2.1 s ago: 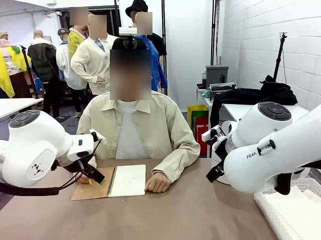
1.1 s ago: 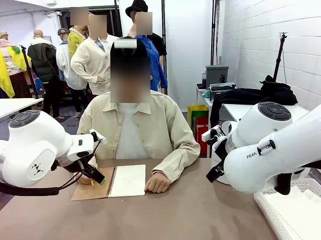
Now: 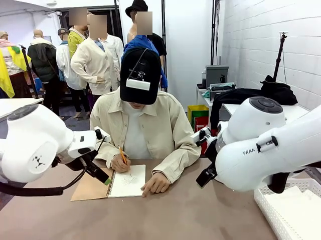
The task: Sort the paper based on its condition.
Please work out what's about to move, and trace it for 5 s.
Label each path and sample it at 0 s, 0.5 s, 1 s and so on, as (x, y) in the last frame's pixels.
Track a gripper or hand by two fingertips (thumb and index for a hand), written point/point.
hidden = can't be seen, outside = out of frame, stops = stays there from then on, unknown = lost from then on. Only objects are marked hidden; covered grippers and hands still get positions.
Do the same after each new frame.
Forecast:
white notebook page with sketch: (128, 181) (128, 181) (128, 181) (128, 181) (128, 181) (128, 181) (128, 181) (128, 181) (128, 180) (128, 177) (129, 174)
orange pencil: (125, 160) (128, 160) (124, 160) (121, 160) (123, 159) (125, 159) (118, 161) (102, 168) (95, 174) (100, 178) (101, 181)
hand on the left: (129, 164)/(128, 169) (133, 164)/(132, 168) (128, 163)/(127, 167) (126, 164)/(124, 168) (128, 163)/(126, 168) (130, 162)/(128, 167) (123, 165)/(122, 169) (106, 171)/(105, 177) (98, 177)/(98, 184) (104, 182)/(103, 188) (106, 184)/(104, 191)
hand on the right: (141, 189)/(144, 196) (141, 189)/(144, 196) (141, 189)/(144, 196) (141, 189)/(144, 196) (141, 189)/(144, 196) (141, 189)/(144, 196) (139, 189)/(142, 197) (134, 188)/(137, 198) (132, 185)/(133, 194) (133, 181)/(132, 185) (134, 178)/(135, 181)
robot's left gripper: (110, 184)/(96, 173) (101, 170)/(92, 160) (73, 150)/(66, 139) (63, 144)/(55, 133) (64, 135)/(56, 125) (71, 109)/(62, 100) (73, 107)/(64, 97) stops
robot's right gripper: (217, 174)/(200, 186) (210, 164)/(195, 176) (218, 135)/(202, 143) (220, 122)/(203, 131) (210, 118)/(193, 127) (196, 103)/(176, 109) (206, 95)/(185, 101) stops

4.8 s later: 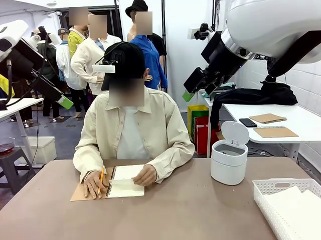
white notebook page with sketch: (128, 174) (129, 173) (129, 173) (137, 171) (137, 171) (137, 172) (137, 172) (141, 167) (156, 163) (172, 160) (181, 151)
orange pencil: (101, 181) (101, 181) (101, 181) (101, 181) (101, 181) (102, 181) (102, 181) (107, 165) (97, 167) (87, 170) (93, 169)
hand on the left: (106, 184)/(104, 190) (106, 184)/(105, 191) (106, 184)/(105, 191) (106, 185)/(105, 191) (106, 185)/(105, 191) (106, 185)/(105, 191) (107, 184)/(105, 191) (115, 171)/(117, 178) (104, 170)/(104, 178) (94, 170)/(92, 178) (98, 169)/(97, 176)
hand on the right: (132, 179)/(134, 182) (135, 177)/(137, 180) (138, 175)/(139, 178) (153, 173)/(154, 176) (153, 173)/(154, 176) (152, 173)/(153, 176) (152, 173)/(153, 176) (151, 167)/(150, 170) (159, 164)/(158, 168) (168, 160)/(166, 165) (175, 154)/(172, 159)

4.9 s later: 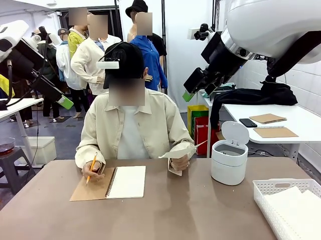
orange pencil: (91, 169) (98, 167) (106, 166) (113, 164) (116, 165) stops
hand on the left: (96, 169)/(95, 176) (103, 169)/(103, 175) (111, 168)/(113, 174) (117, 166)/(119, 171) (120, 167)/(121, 172) stops
robot's right gripper: (206, 94)/(186, 99) (206, 94)/(186, 99) (213, 105)/(190, 105) (213, 123)/(189, 114) (213, 125)/(189, 116) (209, 140)/(187, 127) (206, 154)/(186, 137) (195, 170)/(178, 149) (188, 166)/(174, 144) (188, 165)/(174, 143) (183, 162)/(175, 149)

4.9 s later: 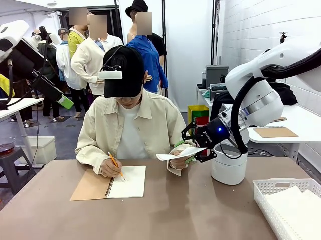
white notebook page with sketch: (181, 154) (183, 155) (184, 156) (188, 155) (217, 140) (249, 123) (276, 113) (281, 130) (289, 146) (298, 163) (306, 175)
orange pencil: (117, 166) (117, 166) (117, 166) (116, 167) (119, 167) (123, 168) stops
hand on the left: (121, 168)/(120, 173) (121, 168)/(120, 173) (121, 168)/(120, 173) (120, 169)/(119, 173) (123, 170)/(122, 174) (127, 170)/(127, 175) stops
hand on the right: (175, 153)/(171, 161) (172, 157)/(169, 164) (169, 161)/(168, 168) (156, 170)/(157, 176) (144, 178)/(145, 185) (142, 181)/(142, 190) (140, 183)/(140, 193) stops
robot's right gripper: (184, 163)/(175, 148) (179, 158)/(177, 154) (178, 155)/(178, 154) (178, 148)/(178, 148) (205, 126)/(205, 126) (246, 103)/(246, 103) (260, 104)/(259, 104) (262, 109)/(262, 109) (282, 152)/(282, 152) (295, 166)/(295, 166) (297, 169)/(297, 169)

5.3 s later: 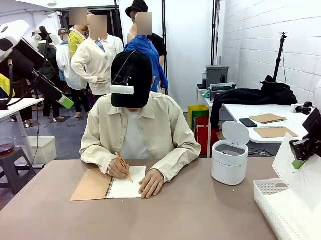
white notebook page with sketch: (306, 173) (302, 180) (299, 189) (298, 199) (297, 203) (296, 204) (298, 206) (299, 209) (301, 212) stops
robot's right gripper: (297, 168)/(296, 168) (293, 174)/(293, 174) (294, 183)/(294, 183) (293, 196)/(293, 196) (293, 202)/(292, 202) (293, 203)/(293, 202) (298, 203)/(293, 202) outside/(304, 198) outside/(300, 212) outside/(295, 203) outside/(298, 202)

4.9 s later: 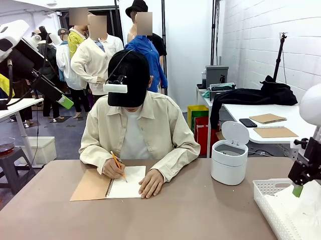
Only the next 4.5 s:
white notebook page with sketch: (302, 212) (301, 215) (300, 216) stops
orange pencil: (119, 166) (118, 167) (117, 166) (115, 165) (115, 166) (115, 166) (115, 166) (113, 166) (106, 170) (99, 173)
hand on the left: (124, 169)/(122, 174) (123, 170)/(122, 175) (122, 169)/(121, 173) (120, 167)/(119, 172) (120, 168)/(119, 173) (120, 168)/(118, 173) (121, 168)/(119, 173) (117, 169)/(116, 174) (111, 172)/(109, 177) (104, 175)/(103, 181)
hand on the right: (139, 183)/(140, 193) (139, 183)/(140, 193) (139, 183)/(140, 193) (139, 183)/(140, 193) (139, 183)/(140, 193) (139, 183)/(140, 193) (139, 183)/(140, 193) (139, 183)/(139, 194) (135, 185)/(136, 196) (131, 187)/(132, 199)
robot's right gripper: outside/(298, 197) outside/(310, 190) outside/(309, 159) outside/(301, 147) outside/(302, 148) (294, 133)/(273, 141) (238, 109)/(224, 120) (195, 88)/(180, 95) (187, 86)/(174, 91) (188, 85)/(174, 91)

